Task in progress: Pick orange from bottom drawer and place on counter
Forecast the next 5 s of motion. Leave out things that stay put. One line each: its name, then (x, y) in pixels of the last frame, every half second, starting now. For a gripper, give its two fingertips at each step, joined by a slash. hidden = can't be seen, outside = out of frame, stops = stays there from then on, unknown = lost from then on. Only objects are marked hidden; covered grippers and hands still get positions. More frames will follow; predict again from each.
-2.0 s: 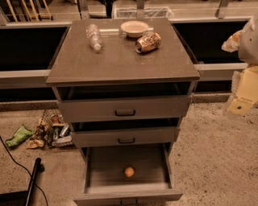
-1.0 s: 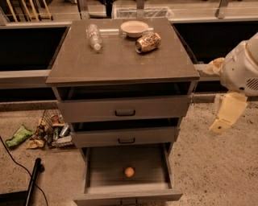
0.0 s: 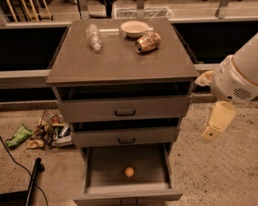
robot gripper: (203, 139)/(196, 82) (196, 157)/(186, 101) (185, 168)/(176, 115) (172, 177)/(167, 128) (167, 180)/(163, 132) (159, 186)/(154, 141) (151, 192)/(146, 150) (141, 198)/(139, 157) (137, 200)/(137, 159) (136, 198)/(137, 161) (138, 195)/(140, 162)

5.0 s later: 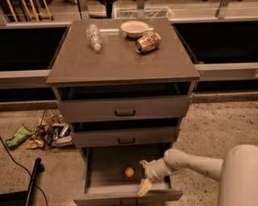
robot gripper: (138, 195)/(140, 162) (135, 190)/(139, 160) (131, 185)/(137, 157) (129, 183)/(137, 156) (128, 183)/(136, 157) (127, 183)/(136, 157) (127, 181)/(133, 159) (127, 176)/(131, 163) (127, 176)/(130, 164) stops

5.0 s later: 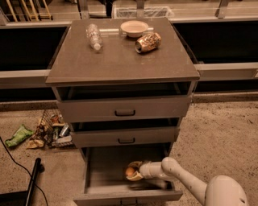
orange: (130, 172) (133, 168) (131, 171) (129, 172) (133, 165) (136, 157) (138, 154) (142, 145) (149, 132) (147, 124) (148, 107)
robot gripper: (127, 177)/(129, 165) (130, 174)/(131, 161) (128, 178)/(128, 164) (126, 180)/(126, 165) (130, 173)/(129, 157) (133, 165)/(132, 149) (135, 163)/(134, 147) (139, 154)/(137, 138) (146, 140)/(144, 124) (144, 132)/(142, 116) (145, 115)/(142, 99)

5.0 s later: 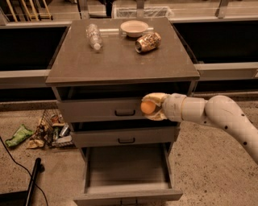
orange: (148, 107) (148, 101) (150, 86) (152, 79) (153, 77) (160, 76) (163, 76) (165, 75) (166, 75) (170, 60) (170, 59)
robot gripper: (145, 115)/(142, 99) (144, 111)/(142, 94) (145, 96)/(145, 78) (147, 89)/(148, 71) (147, 86)/(148, 68) (153, 84)/(158, 67) (155, 83)/(162, 66) (157, 82)/(164, 66) (158, 81)/(166, 66) (161, 67)/(169, 51) (161, 66)/(170, 49)

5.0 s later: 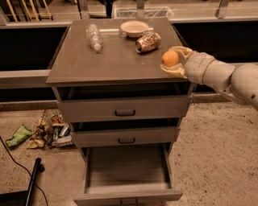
orange: (170, 59) (170, 54) (169, 50) (168, 50) (164, 52) (160, 54) (157, 56) (158, 56) (158, 57) (159, 58) (160, 60)
robot gripper: (161, 66)/(170, 49) (160, 60)/(170, 45) (160, 56)/(169, 42) (159, 57)/(168, 43) (155, 58)/(164, 46) (151, 59)/(161, 48) (149, 60)/(159, 50) (149, 60)/(159, 50) (149, 61)/(161, 49) (149, 63)/(164, 48) (148, 66)/(167, 47)

